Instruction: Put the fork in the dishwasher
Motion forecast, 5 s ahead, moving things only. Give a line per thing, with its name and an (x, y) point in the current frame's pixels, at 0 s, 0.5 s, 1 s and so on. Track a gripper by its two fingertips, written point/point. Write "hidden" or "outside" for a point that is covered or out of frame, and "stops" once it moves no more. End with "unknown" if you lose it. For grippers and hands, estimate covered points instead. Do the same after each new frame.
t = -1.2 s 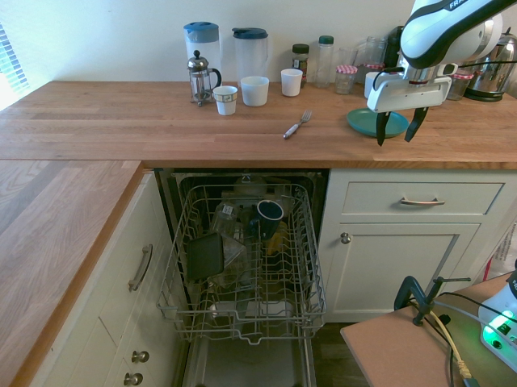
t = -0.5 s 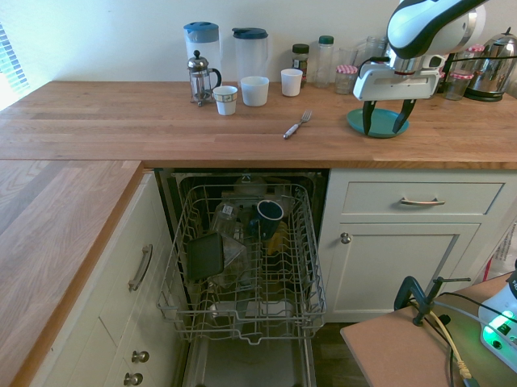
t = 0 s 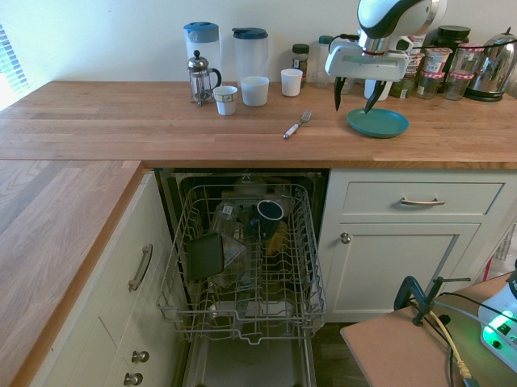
fork with white handle: (297, 125) (297, 125) (297, 125) (297, 125) (297, 125) (297, 125) (297, 125) (297, 125) (298, 123) (303, 111) (302, 130)
robot gripper: (337, 111)/(365, 113) (321, 103)/(349, 108) (303, 108)/(330, 113) (290, 113)/(316, 118) (288, 118)/(314, 123) (285, 124)/(311, 128) (290, 126)/(307, 129) (293, 127)/(302, 128) (295, 124)/(300, 125) (300, 114)/(304, 115) (299, 134)/(305, 134)

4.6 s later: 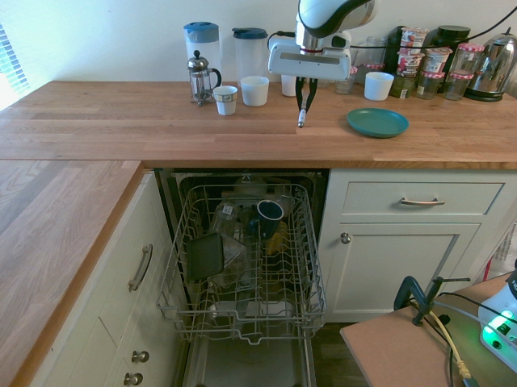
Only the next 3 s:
fork with white handle: (304, 109) (302, 136) (300, 164) (292, 206) (285, 248) (276, 269) (272, 281)
robot gripper: (301, 112)/(305, 113) (299, 139)/(304, 140) (296, 168)/(303, 168) (289, 209)/(295, 208) (281, 249)/(288, 248) (273, 269)/(280, 268) (269, 276)/(276, 275)

